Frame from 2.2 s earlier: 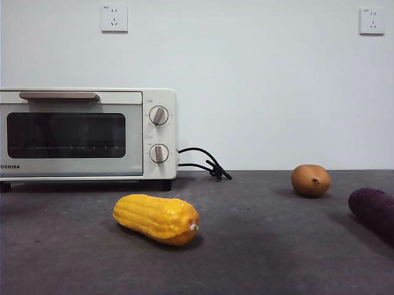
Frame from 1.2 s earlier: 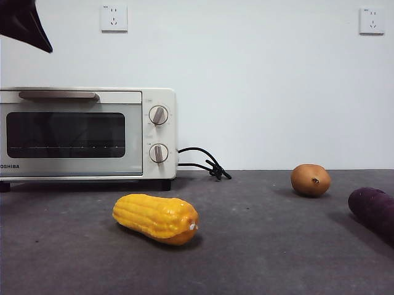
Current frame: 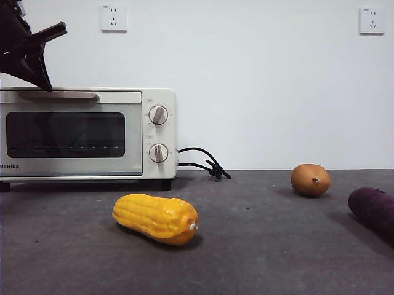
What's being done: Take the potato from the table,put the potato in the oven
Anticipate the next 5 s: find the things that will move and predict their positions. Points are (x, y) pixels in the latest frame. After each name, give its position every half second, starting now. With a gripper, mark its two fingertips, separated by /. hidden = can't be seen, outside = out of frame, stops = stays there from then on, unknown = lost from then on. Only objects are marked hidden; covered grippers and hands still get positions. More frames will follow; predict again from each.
oven door with glass window: (70, 133) (70, 133) (70, 133) (69, 134) (69, 135) (68, 137) (66, 161) (64, 174) (63, 181) stops
left gripper: (50, 92)/(52, 90) (46, 92)/(48, 90) (40, 93)/(43, 91) (35, 96)/(38, 94) (31, 101)/(34, 100) (25, 108)/(28, 107) (4, 162)/(6, 161) (6, 161)/(9, 159) (13, 144)/(18, 143) outside outside
right gripper: outside outside outside outside outside outside outside outside outside (319, 20)/(351, 41) (284, 112)/(334, 115)

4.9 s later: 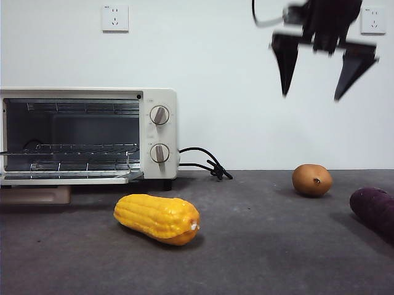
brown potato: (311, 181) (311, 181) (311, 181) (293, 144) (166, 80) (58, 50) (72, 109) (96, 129) (94, 130) (91, 132) (83, 136)
right gripper: (284, 96)/(336, 101) (281, 170)/(328, 169) (287, 185)/(329, 187) (274, 151)/(307, 156) (145, 81)/(177, 101) (31, 51)/(72, 70) (50, 114)/(88, 121) (76, 134)/(109, 140) (74, 133)/(109, 139) (69, 131)/(114, 139) (59, 123)/(116, 130)

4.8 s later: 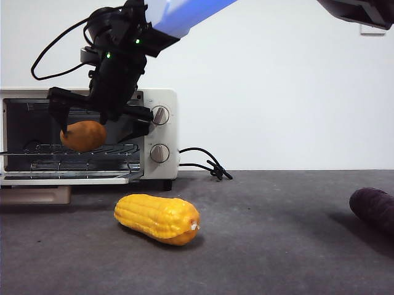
brown potato: (83, 136) (83, 136) (83, 136) (83, 136) (83, 136) (83, 136) (83, 136) (85, 133) (90, 129) (94, 129) (96, 133)
oven door with glass window: (63, 181) (63, 181) (63, 181) (63, 181) (63, 181) (63, 181) (64, 180) (65, 169) (67, 148) (69, 135) (70, 133)
right gripper: (65, 135)/(118, 143) (57, 94)/(109, 101) (82, 35)/(87, 35) outside outside outside outside outside outside outside outside

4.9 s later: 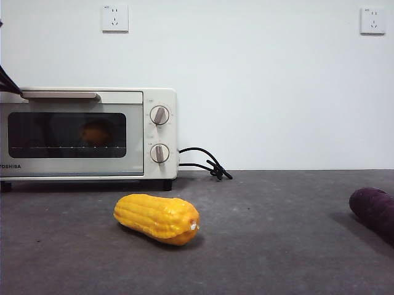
left gripper: (20, 95)/(23, 93) (34, 79)/(38, 77) outside outside outside outside outside outside outside outside outside

